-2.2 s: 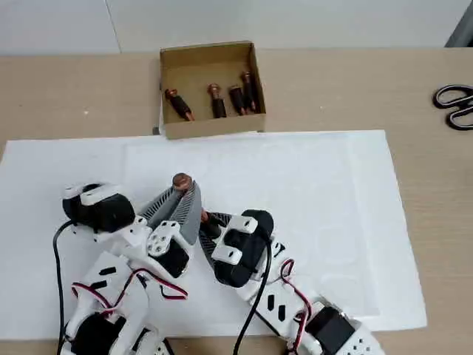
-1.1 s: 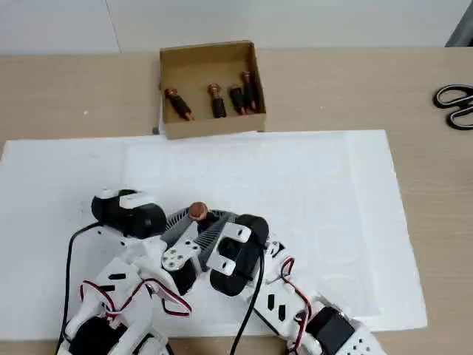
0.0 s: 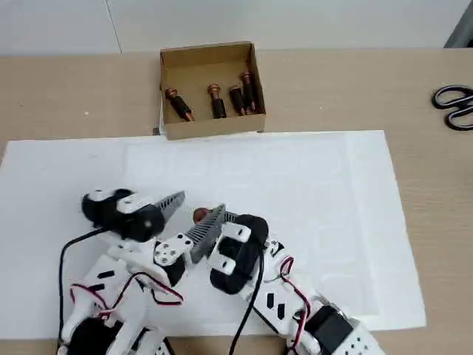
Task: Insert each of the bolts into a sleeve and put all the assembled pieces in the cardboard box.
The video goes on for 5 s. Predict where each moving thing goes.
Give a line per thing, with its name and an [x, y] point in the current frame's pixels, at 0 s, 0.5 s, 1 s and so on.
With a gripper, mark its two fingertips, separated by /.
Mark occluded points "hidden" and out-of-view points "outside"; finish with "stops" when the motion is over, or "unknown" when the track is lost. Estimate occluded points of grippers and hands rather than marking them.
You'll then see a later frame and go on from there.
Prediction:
copper bolt: [208, 223] [247, 204] [291, 176] [293, 156] [296, 136] [273, 98] [244, 72] [242, 74] [235, 99] stops
black sleeve: [209, 224] [247, 206] [290, 178] [292, 158] [295, 138] [273, 99] [244, 72] [242, 75] [232, 96] stops
copper bolt with black sleeve: [217, 102] [217, 102] [217, 102] [217, 102] [217, 102] [217, 102] [217, 102] [217, 102] [207, 105] [204, 106] [201, 106]
copper bolt with black sleeve: [239, 101] [239, 101] [239, 101] [239, 101] [239, 101] [239, 101] [239, 101] hidden [225, 105] stops
left gripper: [184, 192]/[224, 205] [128, 165]/[134, 166] [99, 159]/[103, 159] [108, 148]/[114, 147] [118, 138]/[124, 136] [120, 157]/[126, 155] [121, 160]/[127, 158] [121, 160]/[127, 158] [121, 160]/[127, 158] [115, 166]/[121, 165] [109, 173]/[115, 172]
right gripper: [198, 225]/[210, 211] [236, 206]/[251, 195] [281, 183]/[297, 178] [283, 164]/[300, 160] [285, 145]/[303, 142] [265, 107]/[281, 104] [237, 81]/[251, 78] [235, 83]/[250, 80] [238, 82]/[264, 77] [253, 68]/[273, 64] [268, 53]/[282, 51]

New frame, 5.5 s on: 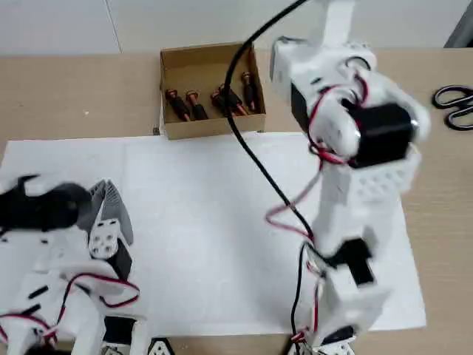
left gripper: [103, 180]/[109, 180] [105, 191]/[110, 191] [106, 203]/[111, 203] [119, 205]/[125, 205] [129, 217]/[134, 216] stops
right gripper: [283, 38]/[290, 38] [302, 117]/[309, 116] [321, 196]/[327, 194] [321, 196]/[327, 194] [317, 205]/[322, 203] [317, 209]/[322, 207] stops

